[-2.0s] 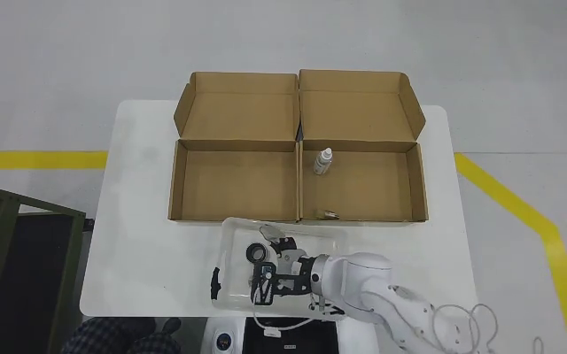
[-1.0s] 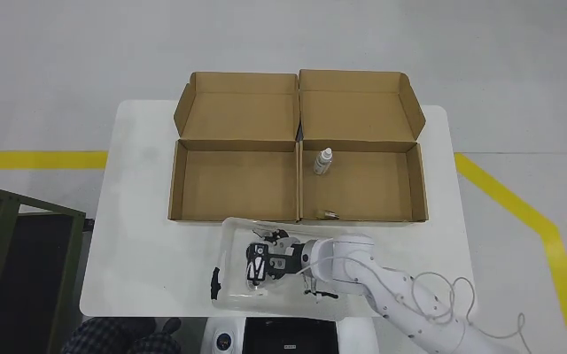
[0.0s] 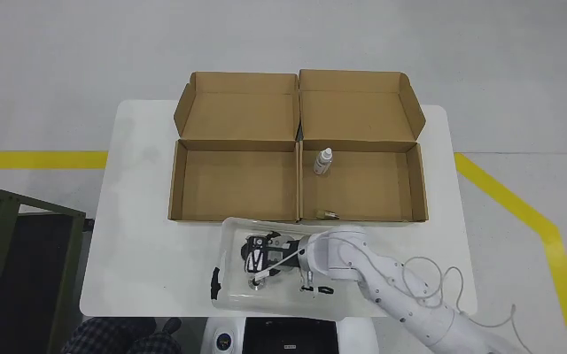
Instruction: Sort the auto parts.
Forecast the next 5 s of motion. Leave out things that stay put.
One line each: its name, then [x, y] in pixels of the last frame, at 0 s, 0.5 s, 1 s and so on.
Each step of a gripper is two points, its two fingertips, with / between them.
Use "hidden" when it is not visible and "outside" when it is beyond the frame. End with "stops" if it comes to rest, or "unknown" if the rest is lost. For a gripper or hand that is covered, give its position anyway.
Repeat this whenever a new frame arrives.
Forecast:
black cylindrical sleeve: [252, 251] [270, 242] [287, 232] [298, 204] [296, 187] [287, 180] [278, 172] [270, 165] stops
robot's right gripper: [247, 267]/[250, 240] [255, 266]/[258, 238] [278, 251]/[283, 224] [292, 208]/[299, 187] [288, 193]/[297, 174] [269, 188]/[282, 168] [253, 180]/[267, 161] [256, 170]/[271, 153] [259, 169]/[275, 152] [257, 177]/[279, 152] [251, 181]/[283, 142]

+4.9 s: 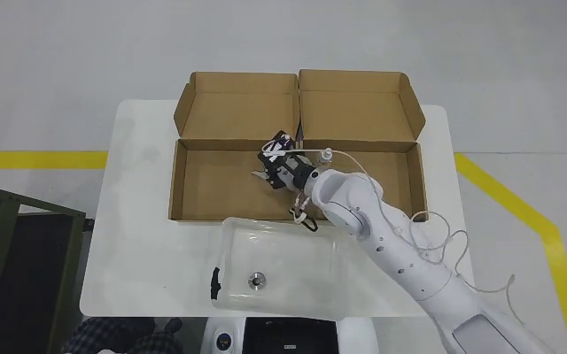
silver metal bushing: [257, 281] [257, 281] [257, 281] [257, 281] [257, 281] [257, 275] [258, 267] [259, 260] [273, 240] [287, 219] [284, 201]
robot's right gripper: [252, 177]/[282, 142] [252, 225]/[281, 171] [253, 284]/[269, 220] [251, 297]/[258, 243] [252, 297]/[256, 252] [252, 289]/[254, 264] [248, 289]/[249, 269] [250, 272]/[254, 252] [270, 248]/[274, 229] [282, 228]/[287, 211] [274, 209]/[281, 193]

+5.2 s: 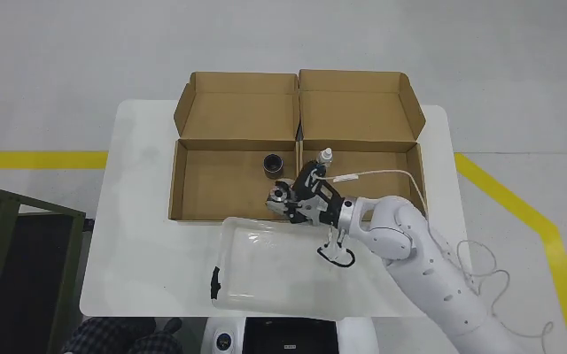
robot's right gripper: [266, 204]/[274, 189] [257, 201]/[266, 186] [258, 201]/[267, 186] [257, 201]/[265, 186] [257, 200]/[267, 183] [254, 202]/[265, 181] [292, 202]/[306, 178] [342, 211]/[366, 182] [378, 230]/[415, 195] [401, 235]/[442, 203] [407, 235]/[450, 205]

